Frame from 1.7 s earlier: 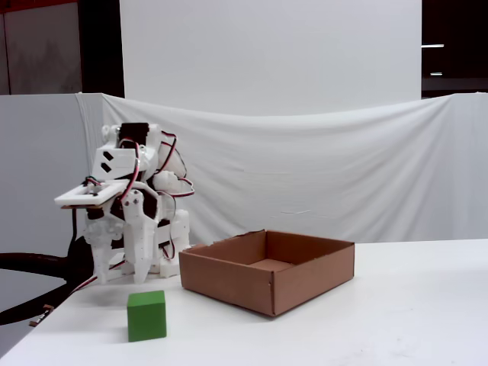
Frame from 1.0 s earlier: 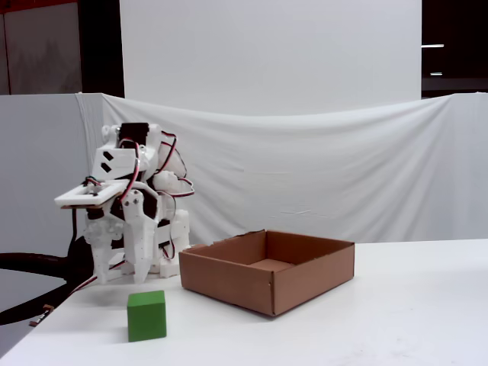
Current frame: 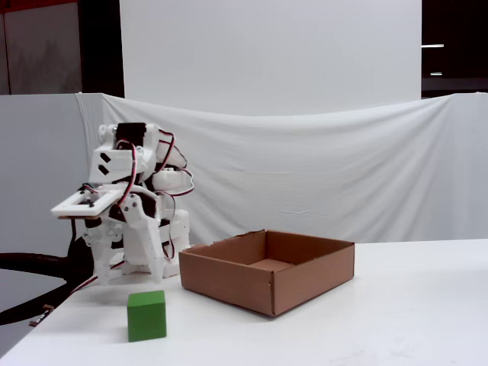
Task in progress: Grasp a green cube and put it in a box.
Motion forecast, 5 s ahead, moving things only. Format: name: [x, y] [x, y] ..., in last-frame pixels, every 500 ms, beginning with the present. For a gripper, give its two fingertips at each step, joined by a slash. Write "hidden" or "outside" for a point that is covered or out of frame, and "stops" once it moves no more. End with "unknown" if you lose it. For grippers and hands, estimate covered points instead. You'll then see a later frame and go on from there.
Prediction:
green cube: [146, 316] [146, 316] [146, 316] [146, 316] [149, 315] [151, 314] [151, 302] [166, 251] [213, 253] [260, 255] [257, 274]
white robot gripper: [104, 284]/[158, 282] [104, 281]/[172, 276] [114, 291]/[188, 284] [119, 303]/[193, 297] [125, 314]/[187, 310] [130, 323]/[179, 321] [129, 310]/[174, 309] [145, 257]/[189, 256] [193, 260]/[233, 256] [242, 262]/[278, 256] [238, 280]/[282, 273]

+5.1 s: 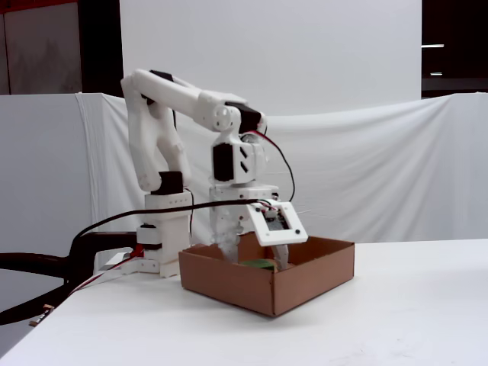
white robot gripper: [237, 282]/[284, 275] [228, 242]/[282, 234] [132, 226]/[173, 222] [77, 243]/[105, 244] [91, 284]/[119, 287] [91, 284]/[114, 286] [87, 283]/[124, 286] stops

